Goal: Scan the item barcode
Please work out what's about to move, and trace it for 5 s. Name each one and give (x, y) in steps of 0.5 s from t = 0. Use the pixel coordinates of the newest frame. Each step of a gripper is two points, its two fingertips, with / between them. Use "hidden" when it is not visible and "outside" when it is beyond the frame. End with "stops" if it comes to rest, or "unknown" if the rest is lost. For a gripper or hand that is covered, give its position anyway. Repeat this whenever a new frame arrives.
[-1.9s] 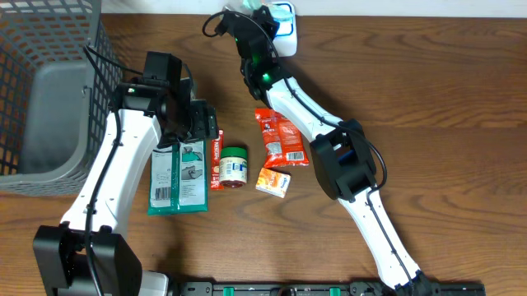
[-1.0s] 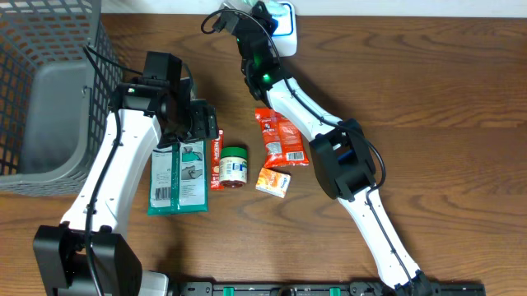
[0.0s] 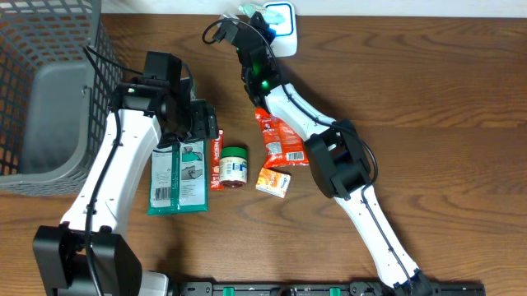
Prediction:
pale mint-green packet: (262, 14) (266, 16) (298, 31) (330, 46) (371, 67) (418, 102) (422, 114) (422, 114) (428, 112) stops
robot's right gripper: (259, 17)/(259, 17) (263, 19)/(263, 19) (266, 6)/(266, 6) (285, 6)/(285, 6) (378, 60)/(378, 60) (423, 103)/(423, 103) (419, 107)/(431, 108) (399, 104)/(399, 104) (413, 124)/(414, 124) (396, 99)/(411, 101) (282, 116)/(304, 107)

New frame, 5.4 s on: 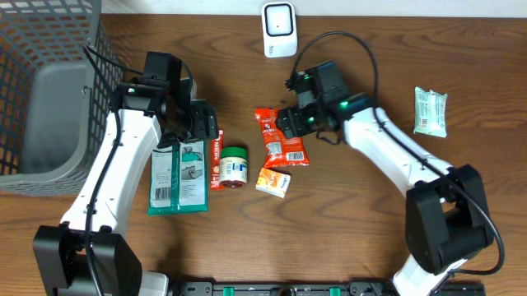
red snack bag: (282, 137) (282, 137) (282, 137) (282, 137) (282, 137) (282, 137) (285, 134) (297, 120) (295, 120) (295, 120) (297, 126)
robot's left gripper: (182, 136)/(216, 131) (187, 122)/(220, 117) (263, 120)/(265, 120) (270, 137)/(271, 137) (268, 145)/(269, 145) (264, 144)/(266, 144) (258, 123)/(279, 124) (257, 111)/(280, 113) (275, 113)/(291, 116) (283, 115)/(284, 115) (290, 120)/(291, 121)
robot's right gripper: (278, 123)/(303, 116) (307, 121)/(337, 120) (307, 120)/(326, 118) (297, 123)/(311, 122) (291, 126)/(303, 125) (280, 131)/(287, 131) (292, 129)/(292, 129) (308, 112)/(308, 112) (304, 113)/(304, 113) (303, 114)/(304, 114) (300, 118)/(302, 115)

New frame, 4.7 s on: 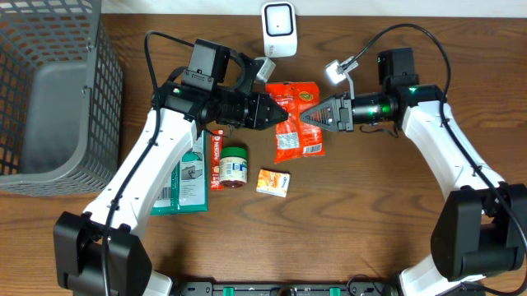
red snack bag: (296, 120) (297, 130) (301, 123) (306, 116) (315, 86) (291, 55) (267, 23) (269, 9) (273, 6) (273, 6) (274, 11)
robot's left gripper: (285, 116)/(286, 116) (288, 124)/(289, 124) (285, 124)/(288, 125) (244, 112)/(265, 111) (153, 111)/(187, 107) (128, 114)/(171, 106) stops
robot's right gripper: (300, 117)/(302, 114) (302, 117)/(302, 115) (304, 116)/(304, 116) (307, 111)/(308, 111) (314, 89)/(317, 88) (276, 29)/(279, 27) (250, 10)/(252, 8) outside outside outside (263, 12)/(265, 10)

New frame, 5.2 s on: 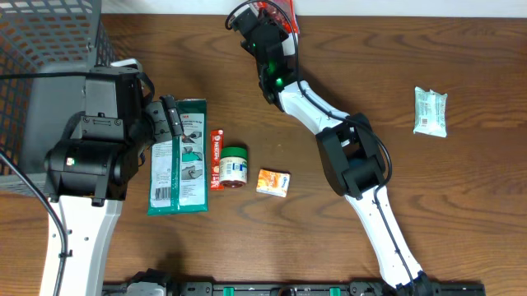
pale mint-green packet: (430, 112) (430, 112) (430, 112) (430, 112) (430, 112) hidden (430, 112) (433, 109) (438, 105) stops
red snack bag: (275, 13) (275, 10) (308, 40) (349, 78) (377, 113) (385, 133) (388, 137) (398, 137) (415, 136) (419, 135) (422, 134)
robot's right gripper: (259, 15)/(261, 14) (258, 10)/(260, 9) outside (350, 55)/(353, 54) (378, 111)/(380, 111) (383, 122)/(409, 121) (362, 124)/(373, 125) (365, 148)/(375, 147) (388, 141)/(402, 142) (337, 139)/(358, 138) (269, 178)/(282, 159)

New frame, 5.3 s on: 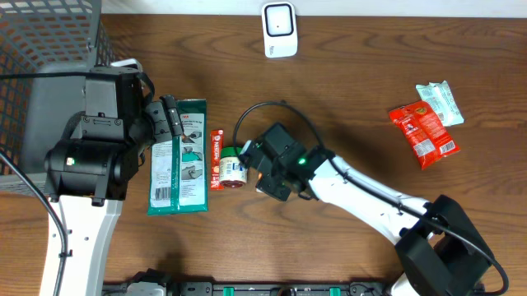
small orange and white pack: (273, 183) hidden hidden hidden (293, 167) hidden hidden hidden hidden hidden hidden
robot's right gripper: (263, 187)/(273, 168) (263, 187)/(269, 176) (271, 191)/(276, 181) (286, 178)/(291, 171) (294, 172)/(305, 160) (289, 172)/(298, 162) (287, 171)/(297, 160) (289, 172)/(297, 162) (291, 172)/(298, 162) (295, 167)/(295, 167) (297, 160)/(297, 160)

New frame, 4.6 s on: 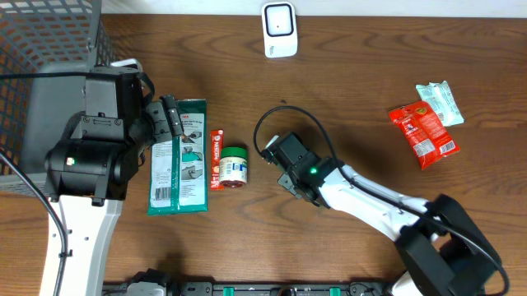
small orange and white pack: hidden hidden (291, 168) hidden (285, 164) (285, 164) (285, 164) hidden (304, 156) (305, 158) (301, 162)
robot's right gripper: (296, 168)/(296, 168) (298, 161)/(304, 157) (284, 176)/(295, 166) (290, 182)/(300, 170) (289, 176)/(299, 165) (288, 179)/(297, 168) (291, 176)/(294, 172) (290, 167)/(290, 167) (315, 153)/(315, 153) (308, 161)/(308, 161) (306, 162)/(310, 163)

